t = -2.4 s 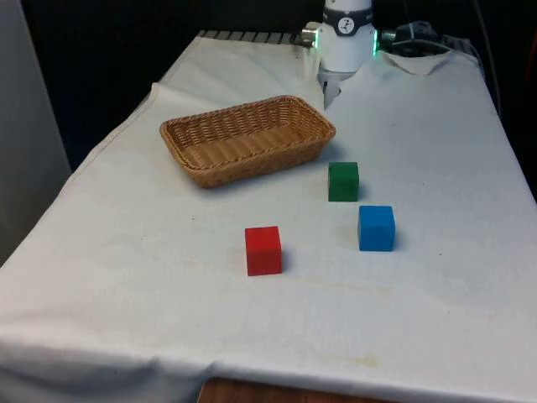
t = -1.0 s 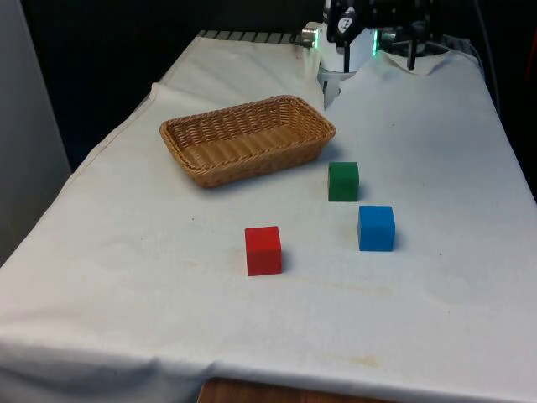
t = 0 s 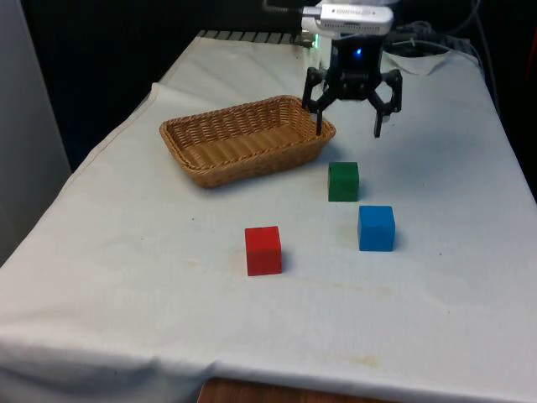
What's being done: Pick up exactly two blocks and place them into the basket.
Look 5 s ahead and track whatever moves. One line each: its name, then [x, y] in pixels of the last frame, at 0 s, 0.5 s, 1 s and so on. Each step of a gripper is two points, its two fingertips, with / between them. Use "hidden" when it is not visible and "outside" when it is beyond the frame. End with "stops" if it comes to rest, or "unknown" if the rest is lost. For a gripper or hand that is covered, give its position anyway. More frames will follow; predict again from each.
green block: [343, 181] [343, 181] [343, 181] [343, 181] [346, 181] [338, 150] [330, 119] [315, 96] [291, 99] [272, 109] [270, 118]
black two-finger gripper: [319, 134]/[377, 136] [315, 160]/[371, 165] [315, 170]/[369, 175] [323, 188]/[364, 191] [328, 187]/[362, 190] [320, 158]/[354, 160] [313, 129]/[346, 130] [298, 106]/[331, 107] [275, 108]/[307, 110] [257, 115]/[287, 119] [255, 124]/[284, 128]

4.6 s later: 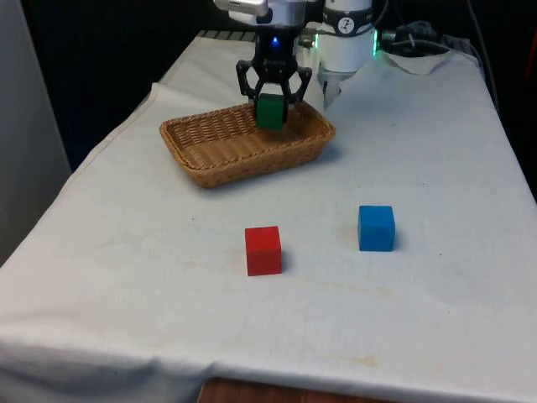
green block: [270, 112] [270, 119] [268, 128] stops
black two-finger gripper: [255, 118]/[284, 122] [255, 126]/[284, 130] [244, 123]/[292, 130] [246, 114]/[295, 119] [251, 100]/[301, 103] [270, 92]/[323, 94] [290, 94]/[347, 96] [310, 107]/[369, 110] [329, 126]/[391, 129] [341, 156]/[405, 159] [347, 194]/[412, 196]

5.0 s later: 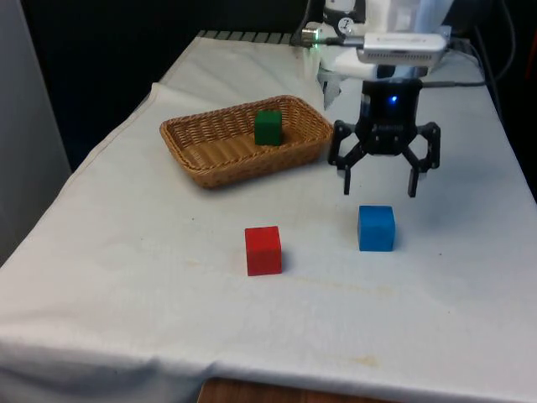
blue block: [376, 228] [376, 228] [376, 228] [377, 228] [380, 216] [378, 186] [365, 151] [343, 127] [313, 117] [281, 110] [249, 106]
black two-finger gripper: [347, 194]/[412, 196] [347, 211]/[411, 212] [346, 228]/[409, 228] [354, 236]/[401, 236] [360, 225]/[399, 225] [358, 195]/[398, 195] [345, 161]/[384, 159] [323, 136]/[361, 134] [294, 124]/[331, 125] [263, 118]/[299, 117] [232, 113]/[267, 113]

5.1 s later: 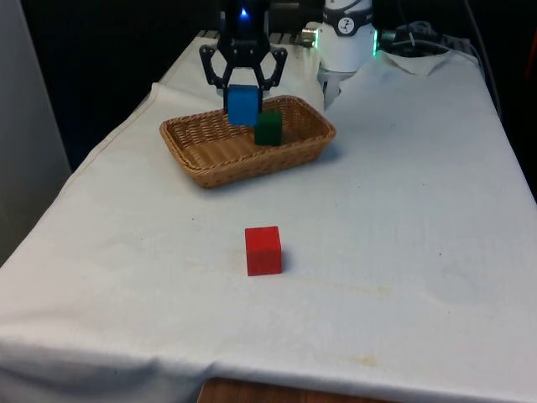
blue block: [243, 105] [218, 113] [218, 129] [220, 135] [220, 134] [221, 136] [223, 140] stops
black two-finger gripper: [226, 113]/[260, 113] [202, 121]/[235, 122] [202, 136]/[234, 137] [204, 141]/[236, 143] [204, 140]/[235, 142] [200, 138]/[240, 139] [196, 132]/[247, 134] [201, 123]/[253, 125] [217, 111]/[271, 111] [244, 114]/[300, 111] [275, 121]/[333, 116]

